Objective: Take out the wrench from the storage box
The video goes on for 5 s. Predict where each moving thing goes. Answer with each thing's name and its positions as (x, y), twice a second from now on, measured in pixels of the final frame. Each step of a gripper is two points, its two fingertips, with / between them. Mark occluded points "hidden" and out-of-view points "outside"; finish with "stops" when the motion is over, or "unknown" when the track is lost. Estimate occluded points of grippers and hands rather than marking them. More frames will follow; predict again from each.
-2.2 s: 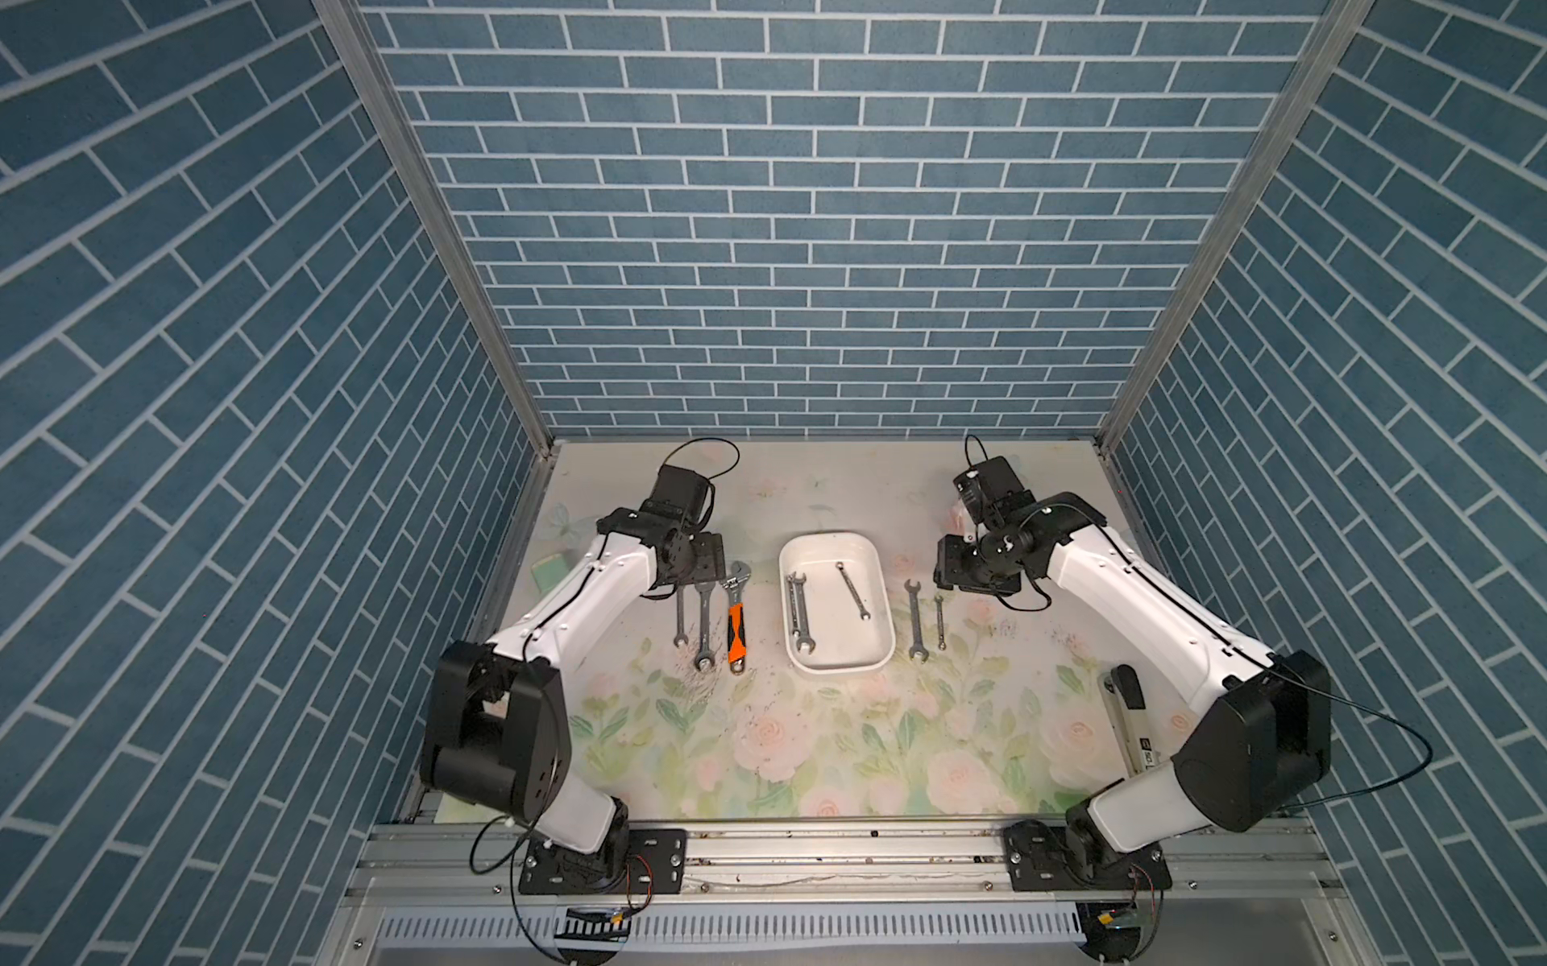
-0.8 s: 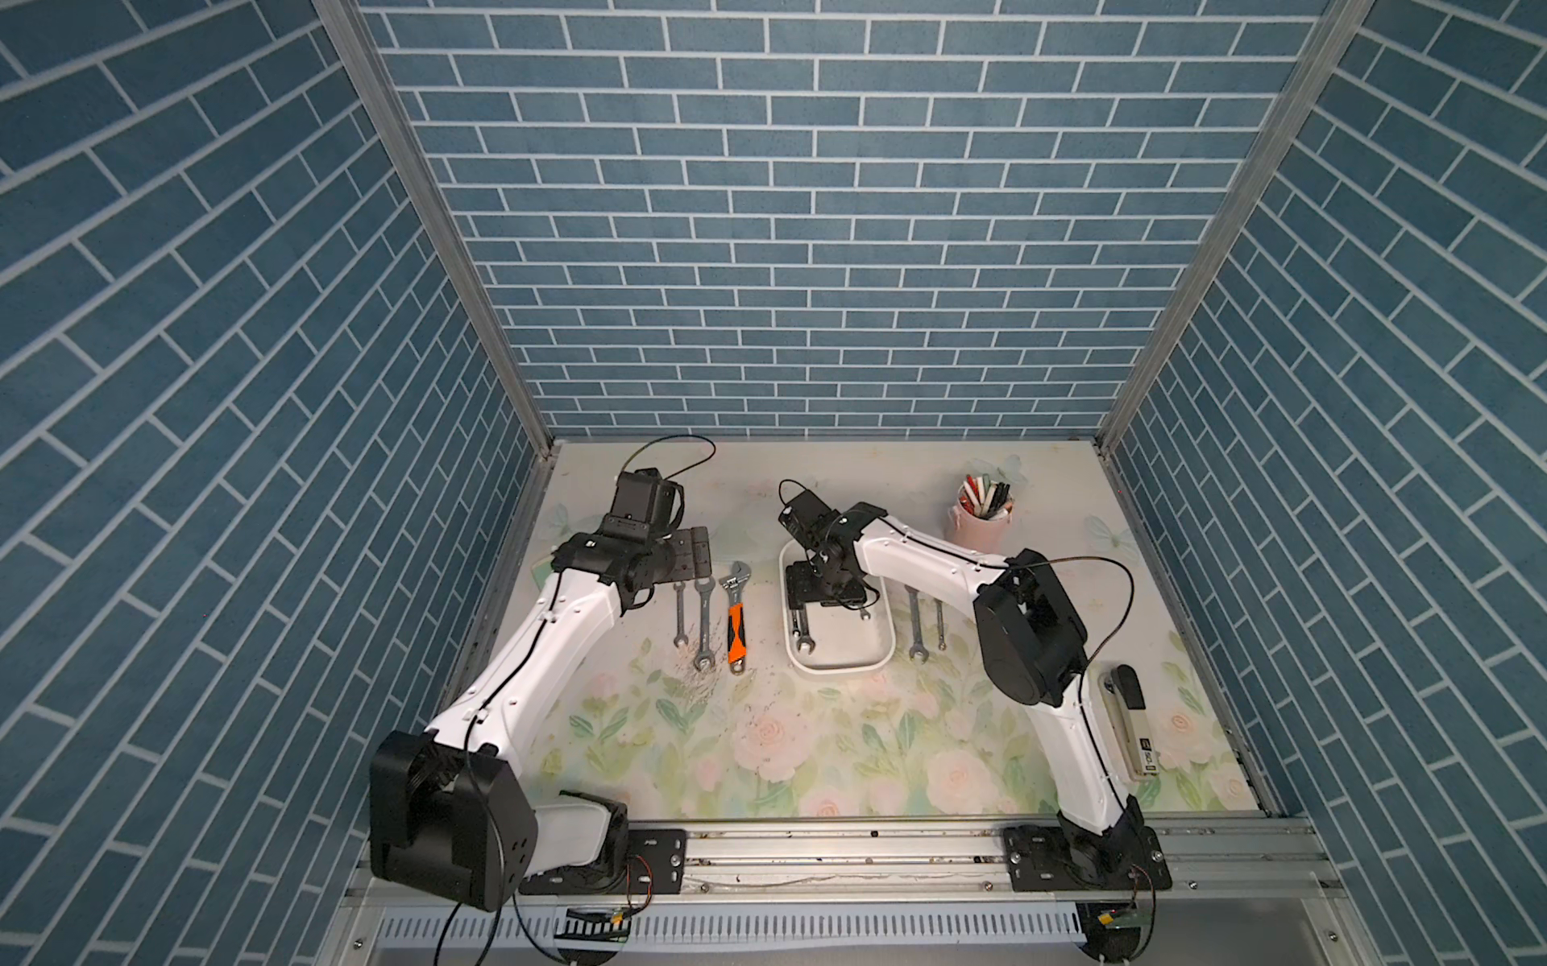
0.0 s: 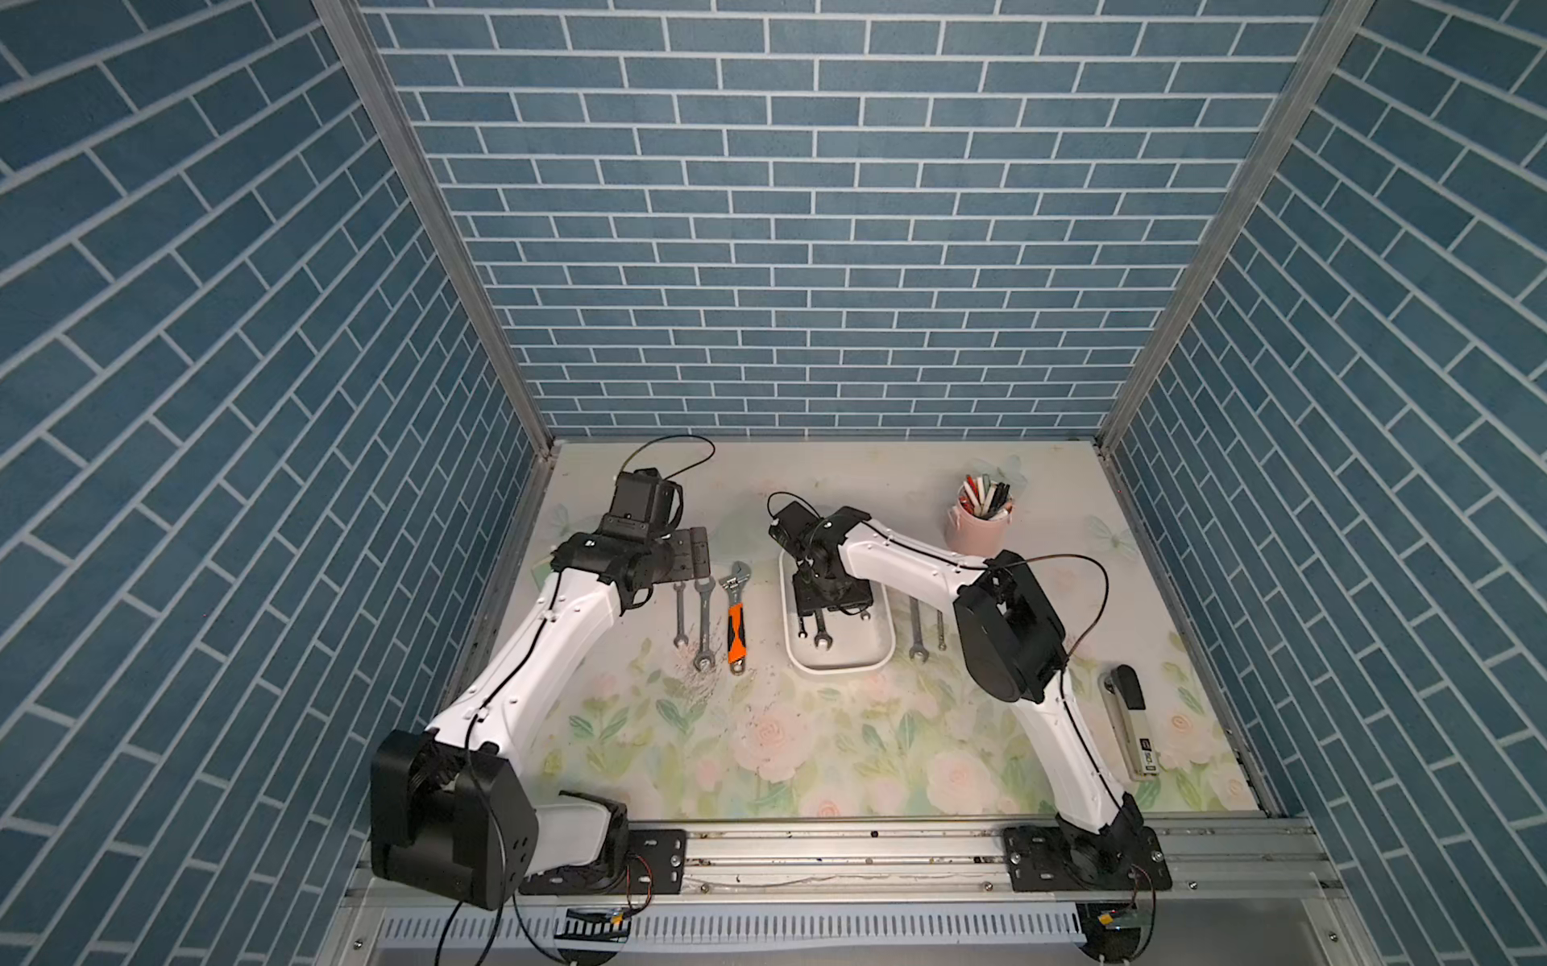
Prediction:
large silver open-end wrench: (817, 611) (821, 610) (824, 609) (826, 609) (830, 609) (857, 577) (919, 582) (957, 610) (962, 620) stops
robot's left gripper: (642, 558)/(700, 551) (642, 558)/(700, 551) (644, 559)/(702, 552) (644, 560)/(702, 553) (644, 560)/(701, 553) (643, 560)/(700, 553) (641, 560)/(699, 553) (646, 566)/(703, 557) (676, 553)/(732, 543) (755, 553)/(804, 547) (814, 571)/(861, 568)
robot's right gripper: (812, 607)/(854, 601) (810, 604)/(834, 603) (813, 609)/(833, 608) (819, 599)/(830, 599) (825, 598)/(831, 598) (845, 556)/(852, 556) (922, 556)/(929, 556) (955, 601)/(962, 601) (960, 613)/(966, 613) (952, 612)/(973, 611) (952, 585)/(978, 586)

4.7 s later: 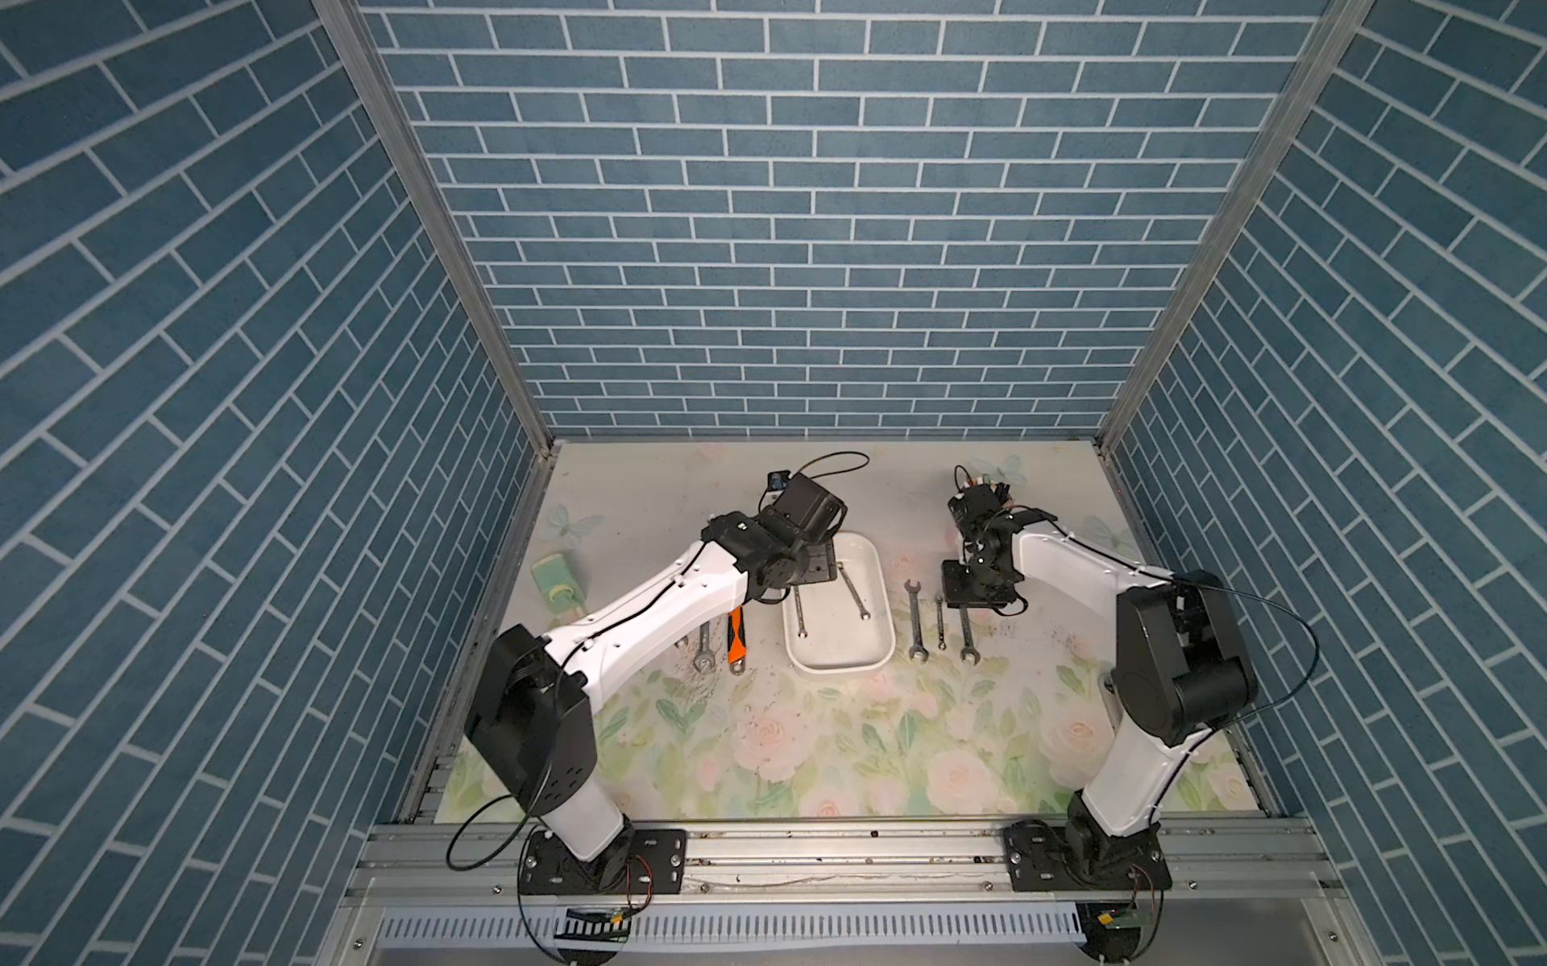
small silver open-end wrench: (798, 609) (798, 609) (798, 609) (795, 609) (807, 609) (810, 609) (810, 609) (816, 609) (807, 586) (765, 564) (689, 595)
robot's left gripper: (778, 562)/(824, 557) (819, 580)/(864, 579) (805, 604)/(839, 605) (793, 605)/(833, 604) (807, 607)/(841, 605) (808, 599)/(833, 602) (805, 607)/(821, 609) (813, 607)/(819, 607) (814, 583)/(820, 584) (758, 545)/(764, 545) (680, 595)/(686, 594)
robot's right gripper: (950, 602)/(974, 602) (955, 587)/(981, 589) (956, 600)/(983, 603) (956, 599)/(983, 602) (955, 599)/(982, 602) (955, 599)/(982, 602) (954, 599)/(984, 602) (963, 610)/(1015, 615) stops

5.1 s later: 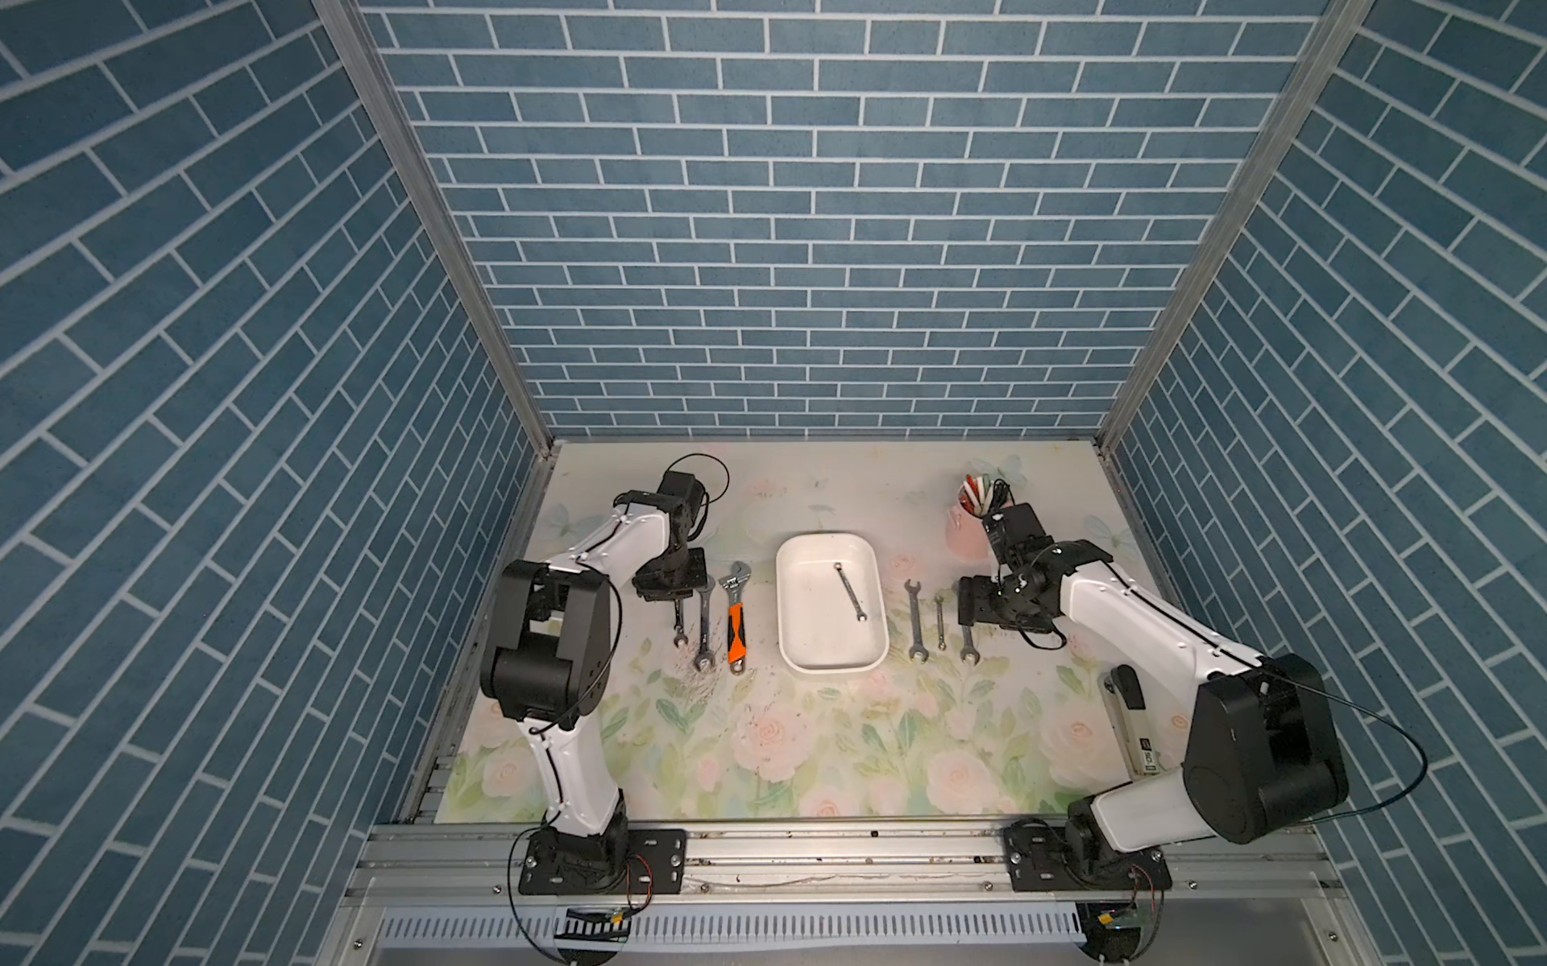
robot's left gripper: (675, 597)/(681, 597) (654, 602)/(660, 601) (652, 613)/(663, 612) (643, 574)/(685, 567) (619, 531)/(675, 518) stops
robot's right gripper: (962, 613)/(1014, 619) (961, 613)/(1013, 619) (961, 613)/(1009, 619) (953, 588)/(996, 595) (873, 560)/(918, 561) (823, 576)/(867, 572) (814, 602)/(862, 596) (811, 608)/(861, 600) (810, 602)/(861, 595) (798, 600)/(848, 595) (822, 593)/(856, 590)

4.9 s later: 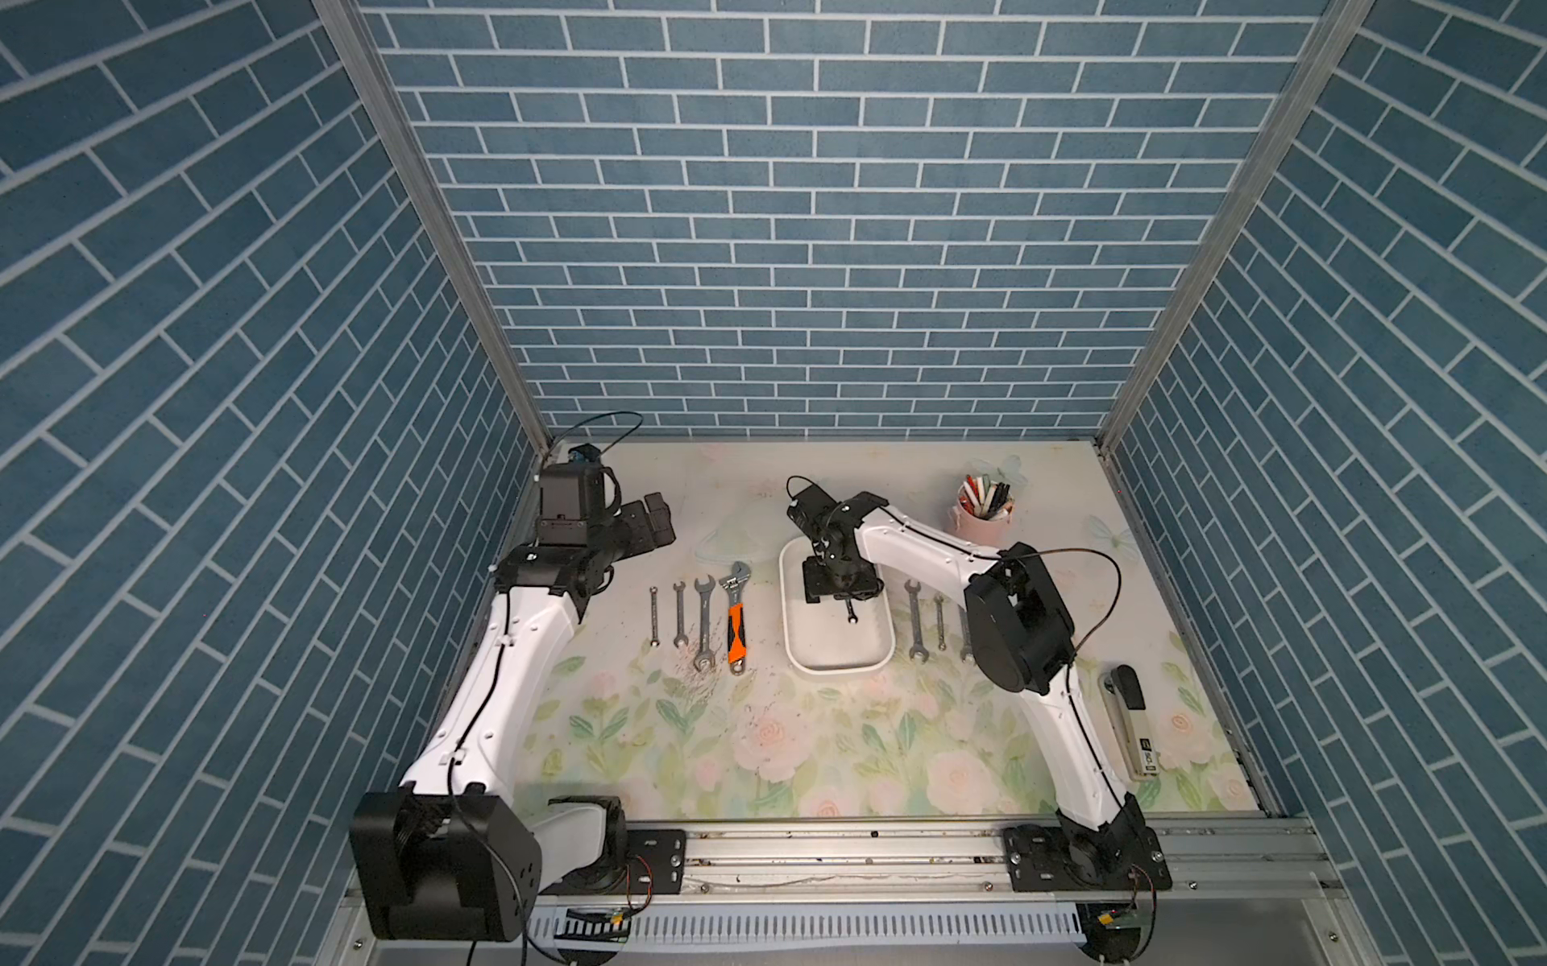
slim silver combination wrench: (846, 592) (846, 592) (846, 592) (844, 592) (844, 594) (847, 573) (877, 556) (948, 588) (970, 606) stops
robot's right gripper: (817, 598)/(856, 594) (833, 592)/(855, 591) (831, 598)/(850, 597) (838, 596)/(844, 596) (840, 596)/(845, 595) (843, 578)/(848, 578) (866, 546)/(871, 546) (949, 584)/(952, 584) (971, 613)/(978, 613) stops

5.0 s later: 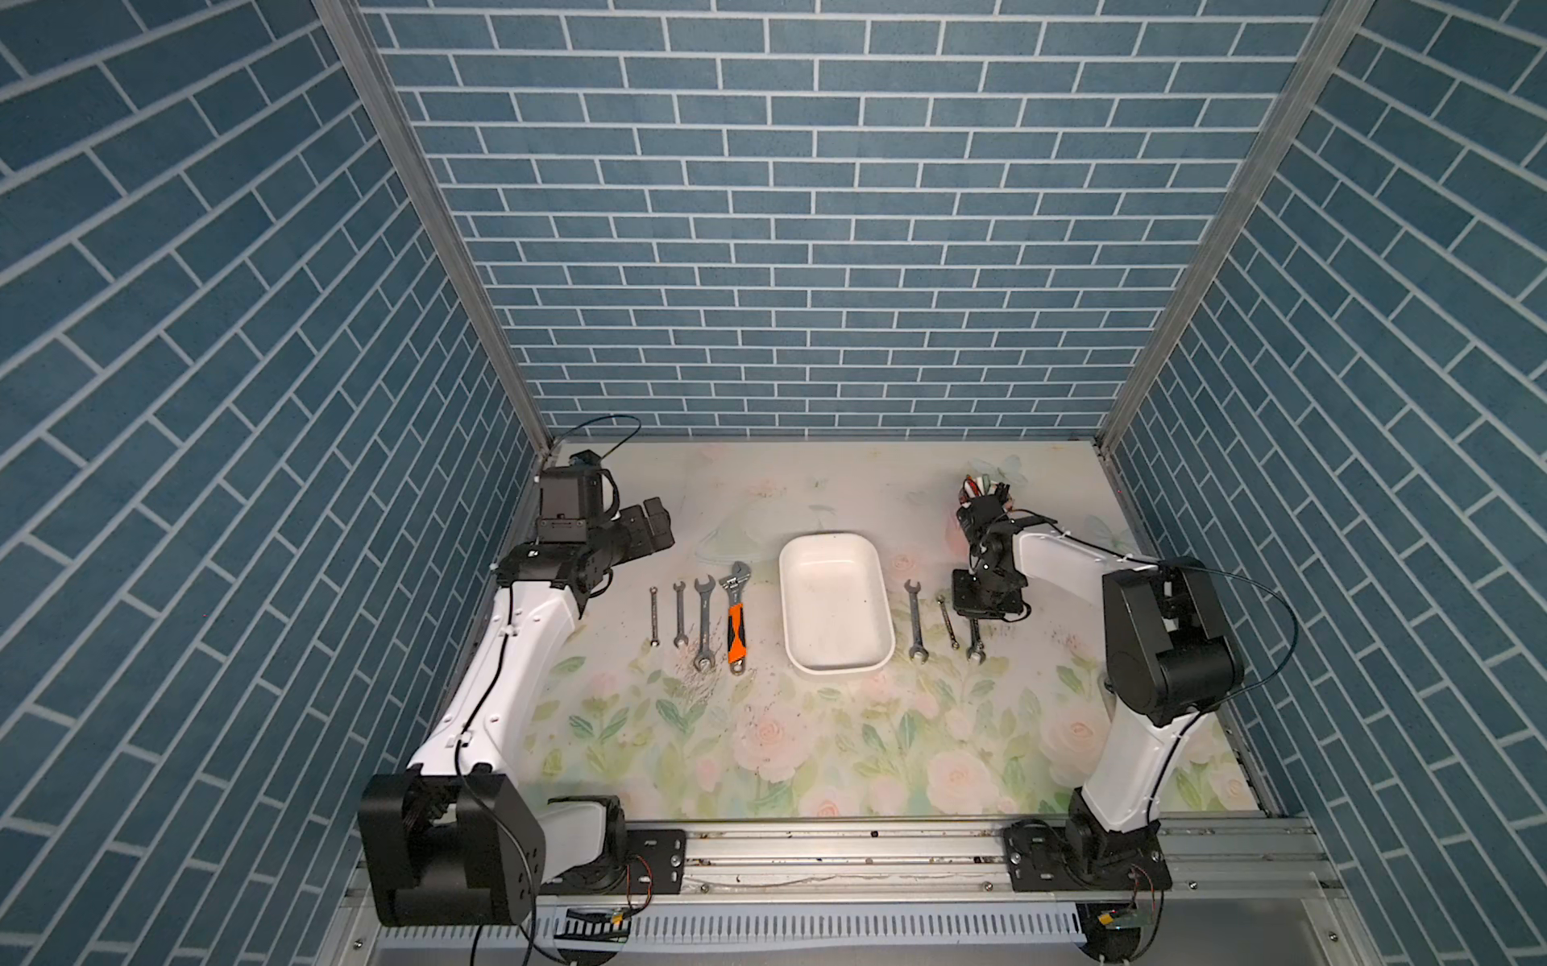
slim silver combination wrench: (974, 616) (974, 616) (974, 616) (979, 623) (984, 625) (996, 635) stops
robot's left gripper: (610, 535)/(668, 517) (612, 537)/(669, 519) (613, 537)/(671, 519) (613, 537)/(671, 519) (614, 537)/(671, 519) (614, 537)/(671, 519) (614, 537)/(672, 519) (597, 519)/(656, 496) (558, 549)/(617, 520) (562, 589)/(622, 567) (594, 572)/(654, 564)
robot's right gripper: (970, 615)/(976, 616) (967, 615)/(977, 616) (968, 611)/(975, 611) (971, 621)/(981, 622) (981, 621)/(986, 622) (991, 629)/(997, 630) (991, 628)/(1012, 632) (1001, 557)/(1054, 565) (1013, 565)/(1074, 568) (1011, 557)/(1071, 557) (1010, 571)/(1071, 570)

